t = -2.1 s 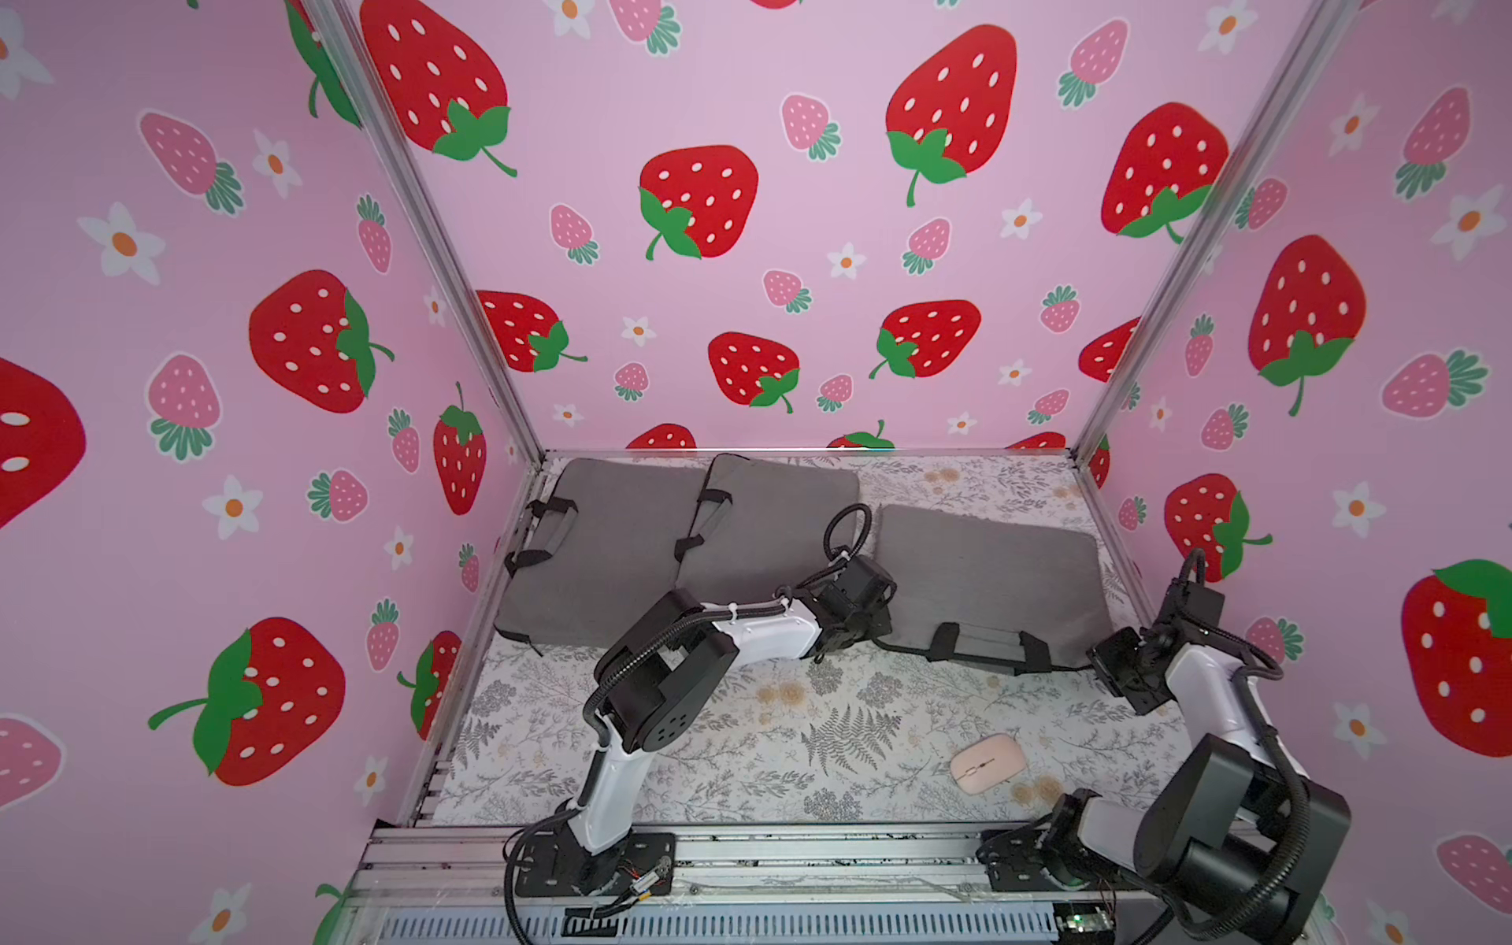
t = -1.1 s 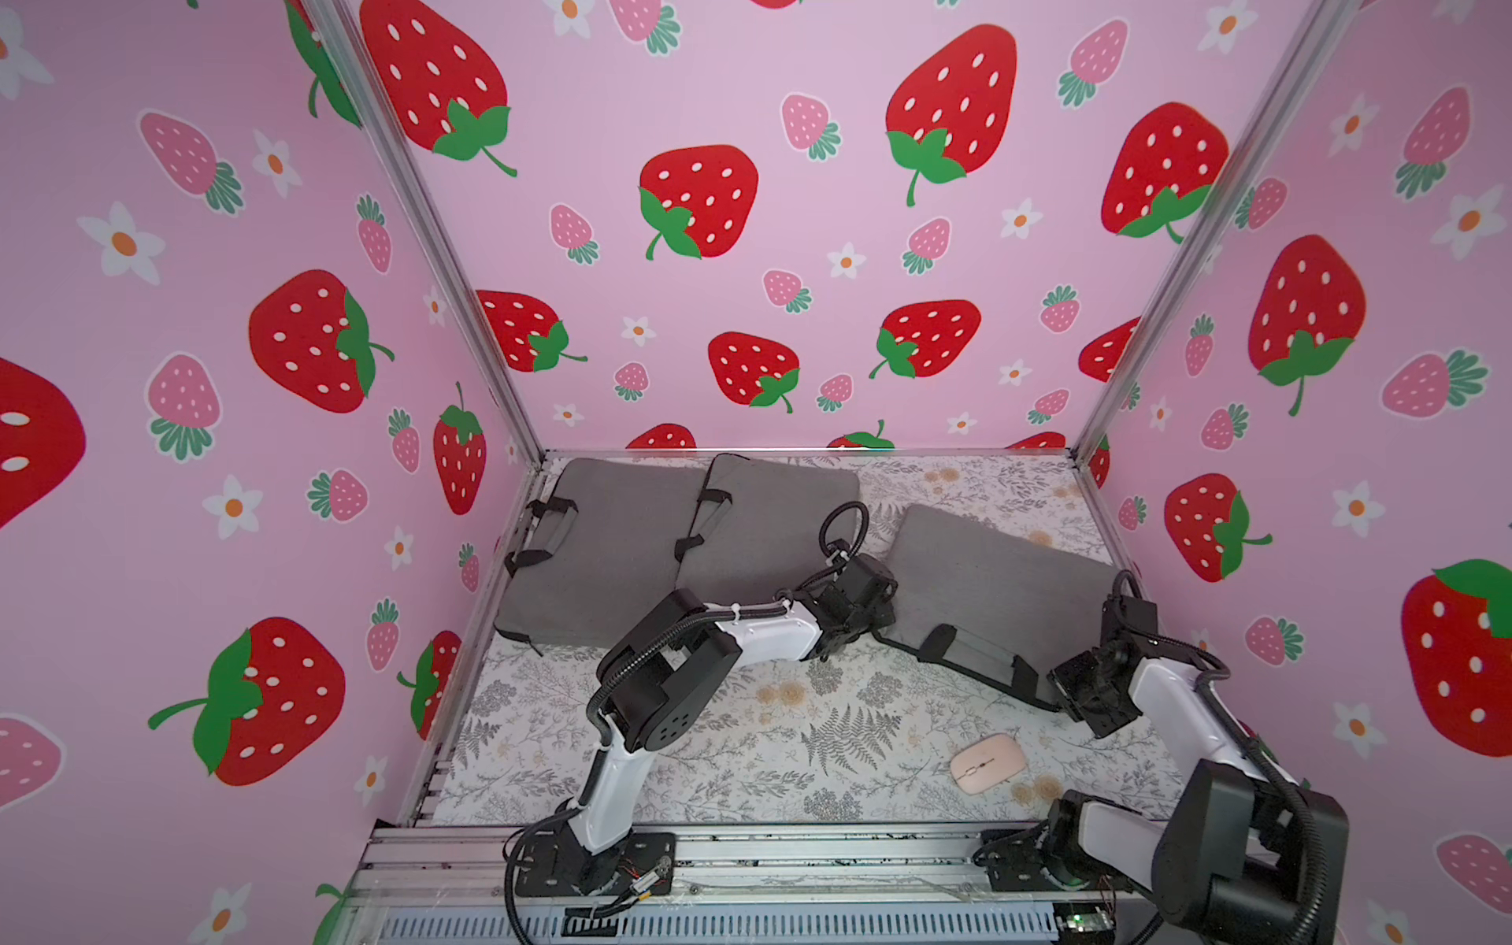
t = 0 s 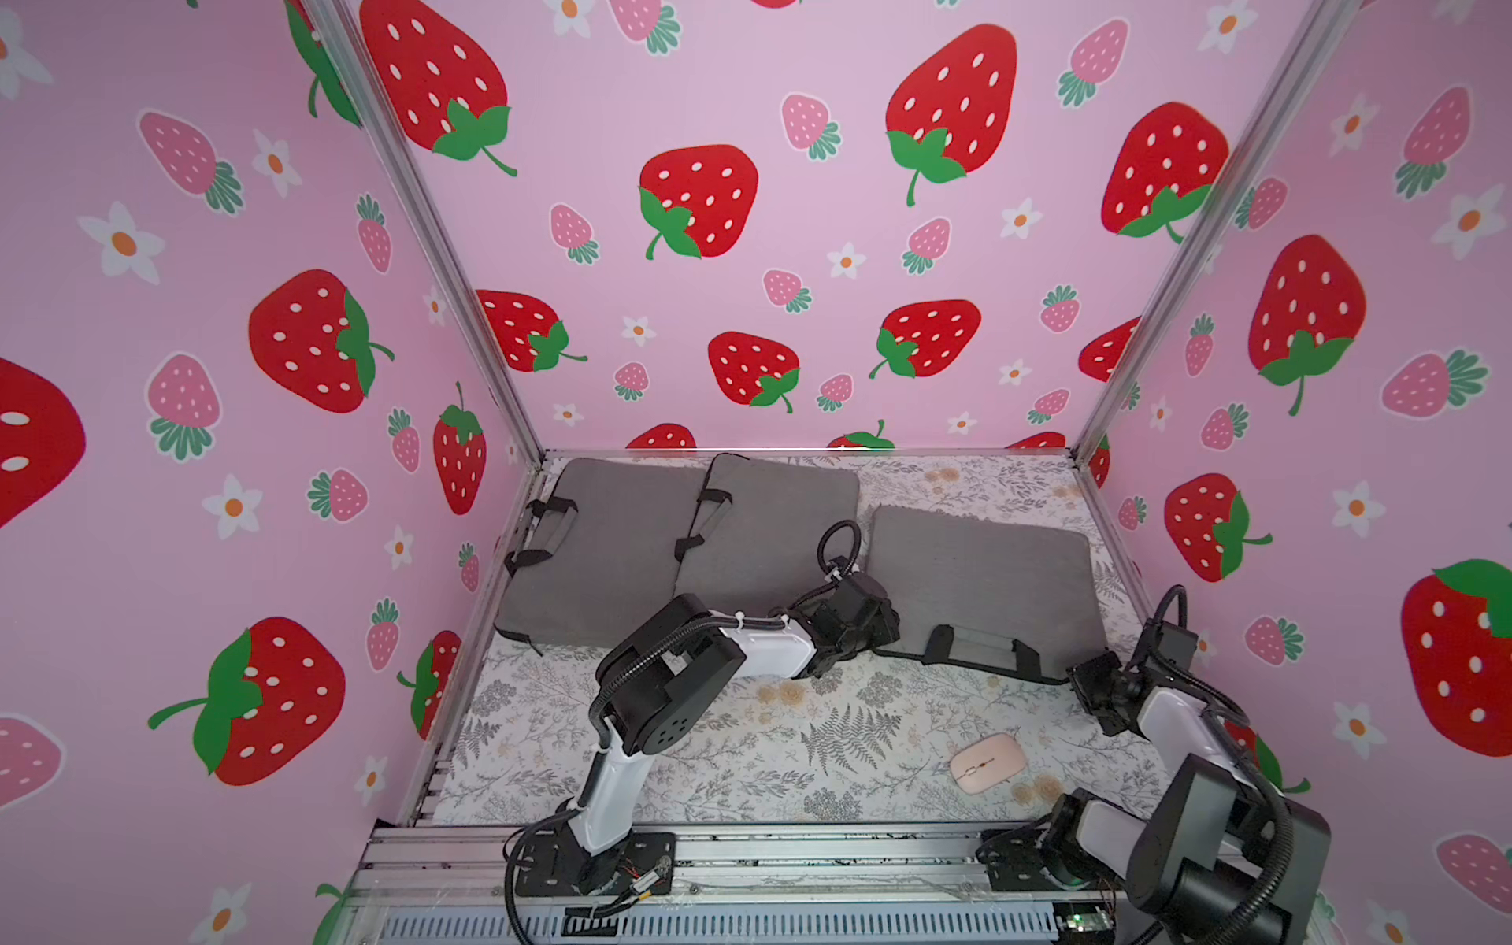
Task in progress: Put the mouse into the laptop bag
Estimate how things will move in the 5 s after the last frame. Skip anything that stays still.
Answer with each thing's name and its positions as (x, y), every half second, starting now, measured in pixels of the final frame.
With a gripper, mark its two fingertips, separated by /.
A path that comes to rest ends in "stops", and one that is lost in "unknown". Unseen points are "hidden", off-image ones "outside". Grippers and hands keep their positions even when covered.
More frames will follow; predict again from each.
grey laptop bag: (983, 591) (989, 589) (995, 587) (1013, 592) (1039, 603) (1044, 605) (1044, 607) (1038, 602) (1018, 579) stops
robot's left gripper: (873, 628)/(900, 620) (890, 620)/(892, 619) (893, 620)/(895, 619) (903, 634)/(915, 631) (894, 620)/(914, 613) (926, 612)/(947, 603) (950, 599)/(952, 598) (943, 598)/(945, 597) (913, 596)/(930, 587) (901, 595)/(919, 583) (919, 576)/(921, 574)
robot's right gripper: (1076, 686)/(1076, 687) (1048, 686)/(1048, 687) (1004, 672)/(1005, 673) (950, 673)/(951, 673) (1024, 678)/(1025, 679) (1036, 687)/(1037, 688) (998, 689)/(998, 690) (951, 694)/(952, 694) (999, 688)/(1000, 689) stops

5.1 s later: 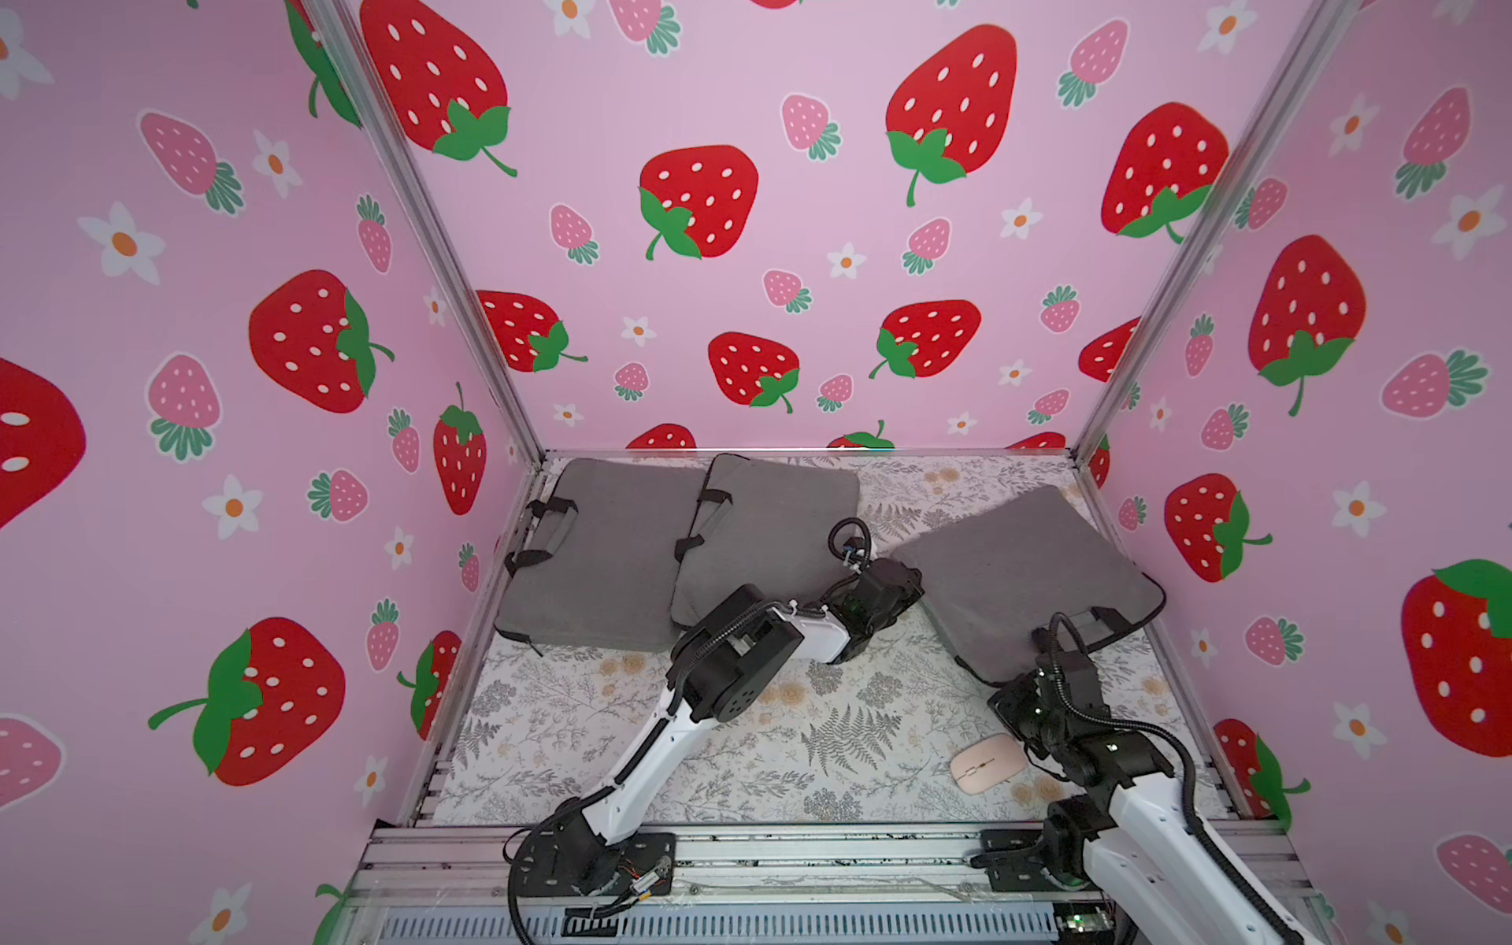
grey laptop bag: (1025, 581) (1023, 581) (1004, 582) (995, 583) (995, 582) (997, 583) (993, 582) (981, 580) stops
robot's left gripper: (919, 576)/(922, 574) (916, 578)/(918, 576) (905, 600)/(908, 598) (897, 628)/(916, 617) (912, 614)/(913, 614) (910, 614)/(912, 613) (902, 615)/(904, 614) (893, 614)/(895, 612) (892, 630)/(895, 628) stops
robot's right gripper: (995, 698)/(995, 699) (957, 692)/(958, 693) (987, 689)/(988, 690) (1018, 705)/(1018, 706) (1015, 711)/(1016, 712) (993, 717)/(994, 718) (972, 704)/(973, 704) (969, 696)/(970, 696) (988, 705)/(989, 706) (970, 702)/(970, 703) (948, 679)/(980, 713)

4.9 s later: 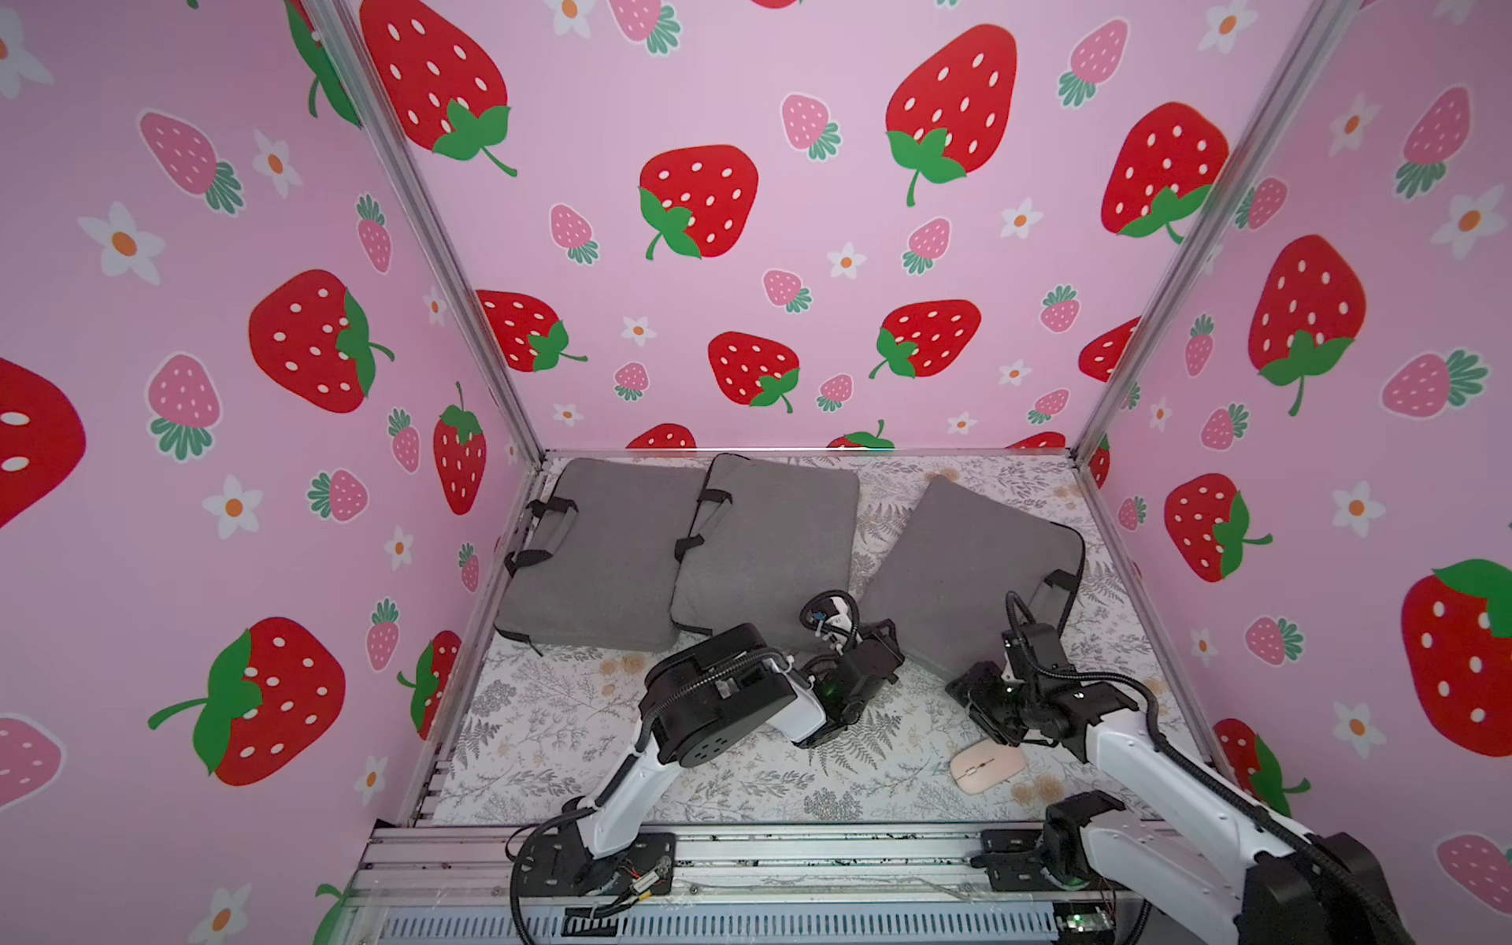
pink computer mouse: (987, 761) (987, 761) (987, 761) (985, 758) (981, 755) (978, 751) (1021, 733) (1063, 715) (1106, 697) (1088, 699) (1084, 683)
robot's left gripper: (889, 628)/(895, 624) (891, 619)/(909, 611) (854, 634)/(873, 628) (846, 646)/(866, 640) (842, 646)/(860, 639) (842, 644)/(858, 636) (935, 577)/(953, 575) (1012, 592)/(1032, 598) (1023, 630)/(1052, 651) (1032, 618)/(1034, 619) (1052, 590)/(1053, 591)
robot's right gripper: (948, 689)/(970, 714) (996, 712)/(1039, 756) (980, 725)/(1018, 770) (966, 743)/(1009, 789) (966, 736)/(1003, 771) (970, 726)/(998, 752) (1057, 649)/(1085, 679) (1130, 657)/(1157, 695) (1116, 671)/(1139, 708) (1095, 670)/(1116, 706) (1092, 660)/(1108, 695)

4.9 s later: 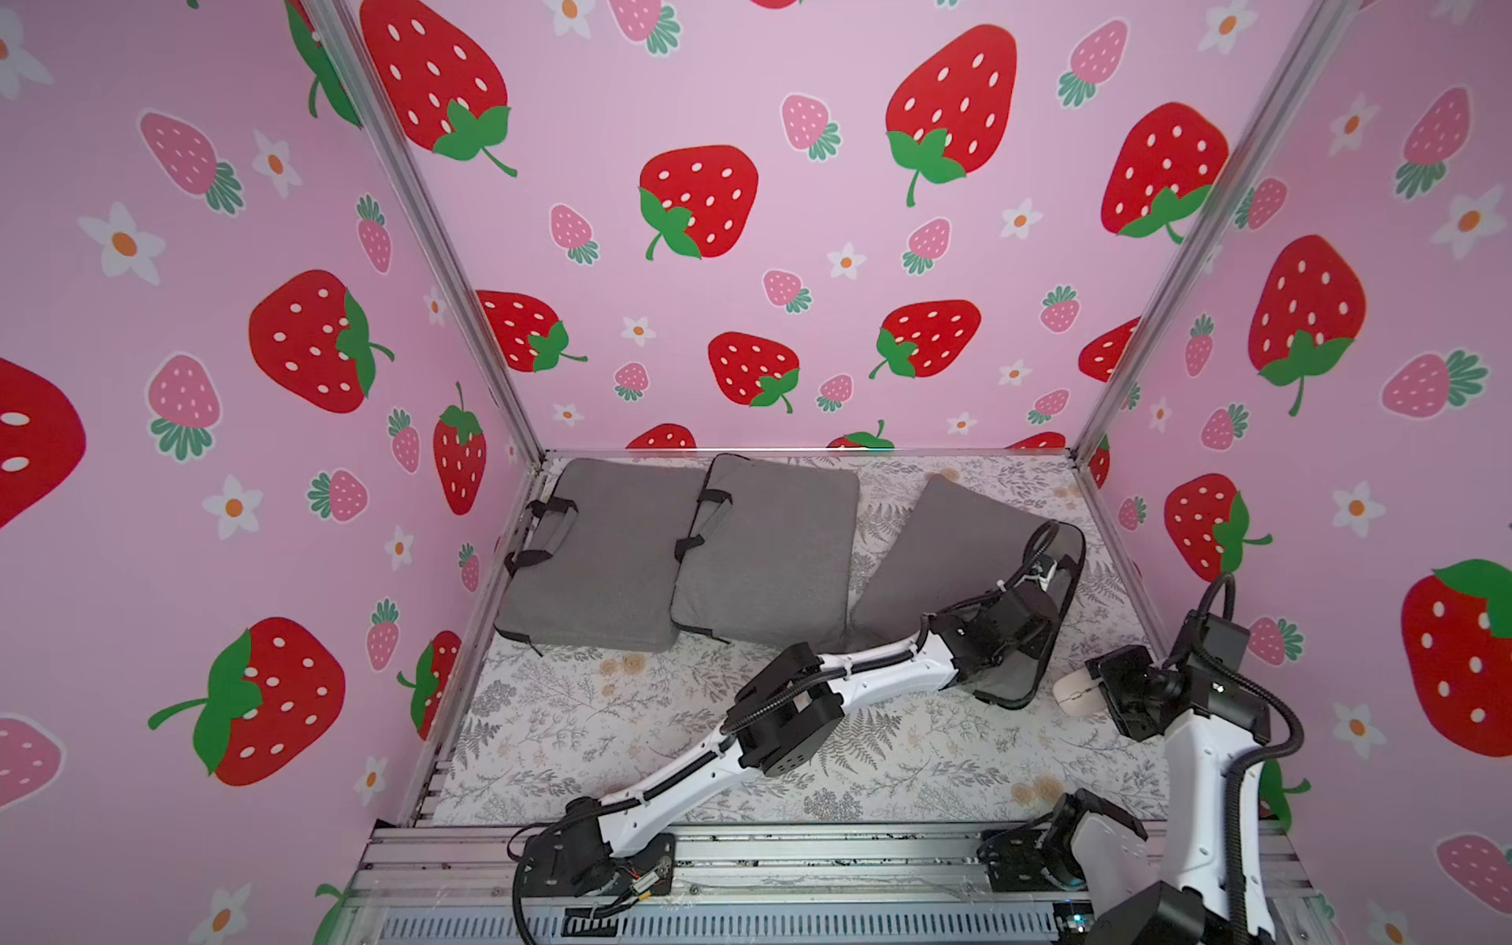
pink computer mouse: (1084, 690) (1084, 654) (1078, 592) hidden hidden hidden hidden hidden hidden hidden hidden
robot's left gripper: (1039, 605)/(1041, 606) (1062, 582)/(1064, 582) (1065, 589)/(1066, 589) (1065, 584)/(1066, 584) (1063, 584)/(1064, 584) (1050, 580)/(1078, 591) (946, 599)/(1001, 609) (880, 656)/(918, 638) (876, 658)/(912, 637) stops
robot's right gripper: (1092, 665)/(1108, 700) (1090, 633)/(1102, 665) (1073, 554)/(1087, 582) (1040, 545)/(1057, 571) (1036, 546)/(1059, 574) (1061, 578)/(1083, 607) (1053, 609)/(1079, 640) (972, 685)/(1001, 703) (970, 715)/(995, 730) (972, 707)/(985, 714) (976, 705)/(977, 706)

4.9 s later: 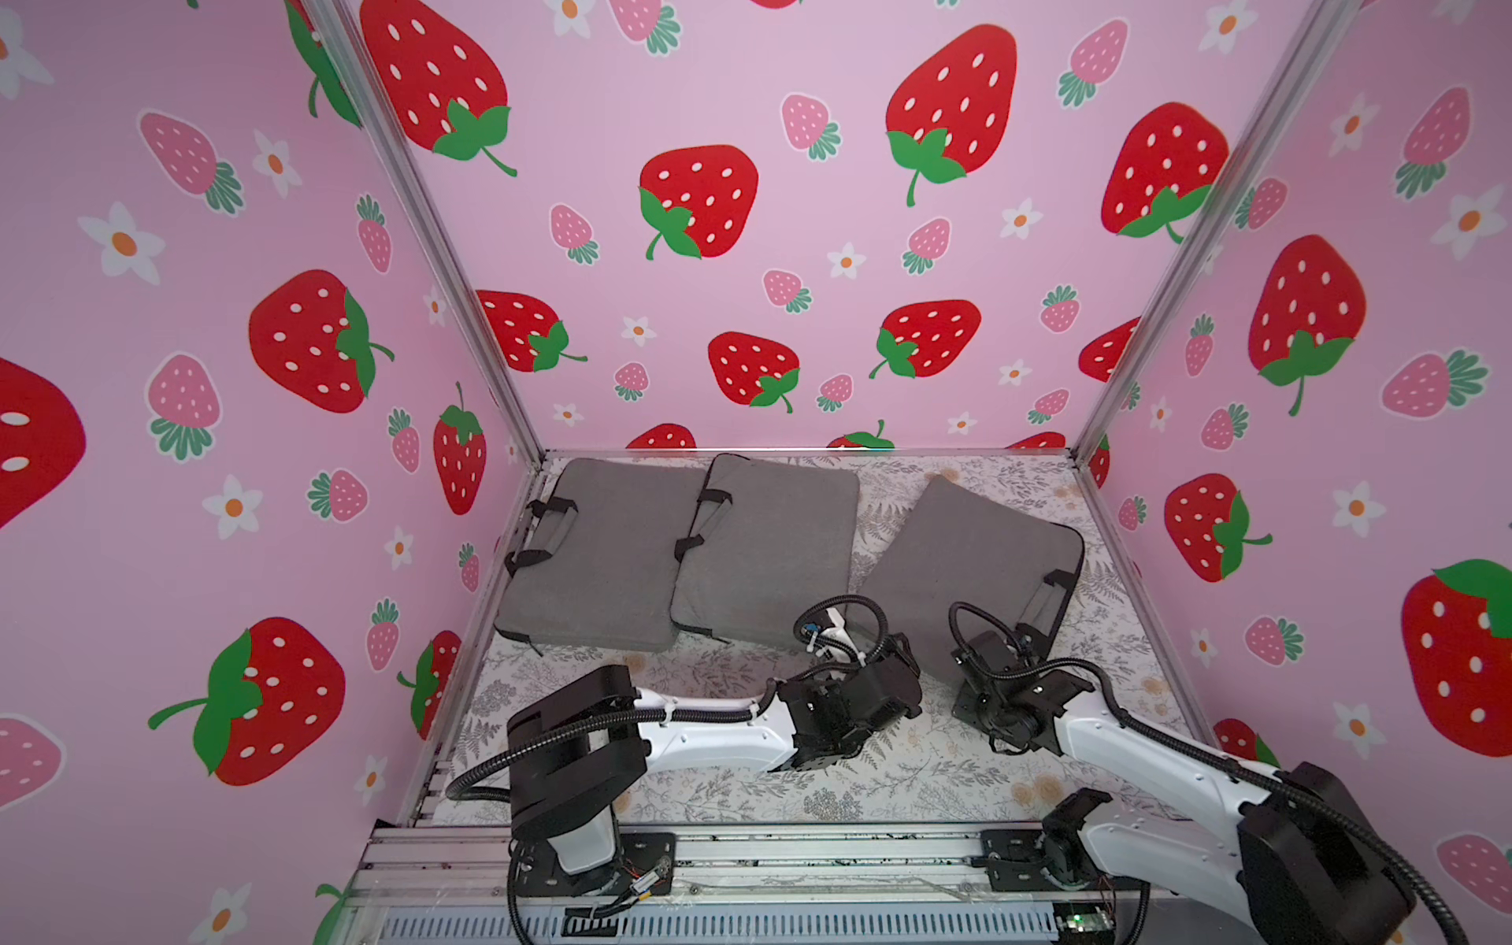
grey laptop bag: (969, 586) (969, 586) (969, 586) (979, 576) (993, 568) (989, 565) (987, 570) (986, 573) (981, 580) (981, 584) (950, 538)
robot's left gripper: (872, 660)/(904, 637) (888, 673)/(915, 649) (920, 659)/(940, 640) (934, 626)/(936, 624) (930, 601)/(936, 596) (903, 629)/(924, 614) (922, 651)/(939, 637) (927, 635)/(928, 634) (912, 622)/(913, 620) (892, 593)/(893, 592) (868, 530)/(869, 528)
robot's right gripper: (976, 708)/(978, 708) (971, 699)/(972, 699) (968, 699)/(969, 699) (984, 693)/(985, 694) (991, 680)/(991, 681) (952, 677)/(953, 677) (932, 676)/(933, 676) (971, 674)/(972, 674) (1022, 663)/(1022, 664) (1066, 680)/(1067, 681) (1104, 707)/(1105, 708)

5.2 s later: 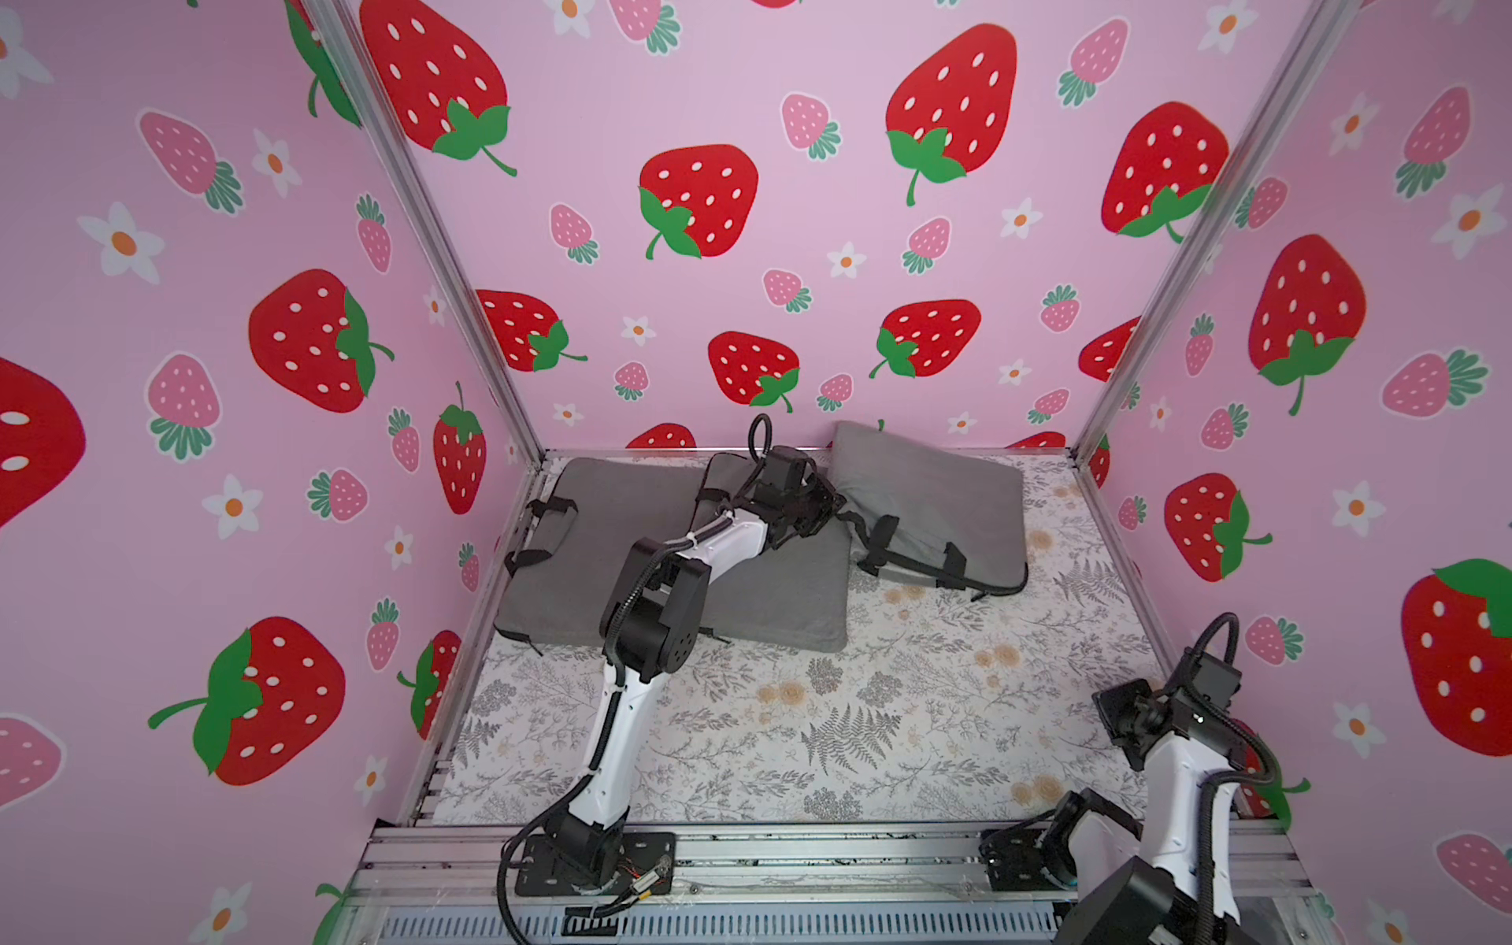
grey laptop bag: (929, 508) (927, 496) (926, 494) (926, 497) (930, 516) (948, 549) (950, 553) (950, 553) (950, 552) (953, 551) (964, 553)
robot's left gripper: (847, 501)/(848, 500) (853, 518)/(875, 494) (856, 558)/(878, 534) (860, 576)/(882, 554) (869, 589)/(893, 569) (888, 596)/(911, 577) (892, 601)/(916, 581) (891, 600)/(915, 581) (891, 600)/(914, 581) (892, 595)/(912, 578) (905, 566)/(907, 565)
robot's right gripper: (1109, 714)/(1109, 715) (1058, 638)/(1080, 673) (1064, 535)/(1079, 573) (1020, 509)/(1033, 533) (1022, 585)/(1023, 587) (1010, 634)/(1022, 647) (977, 655)/(1009, 673) (969, 668)/(998, 682) (966, 647)/(985, 655) (974, 655)/(975, 656) (996, 669)/(996, 669)

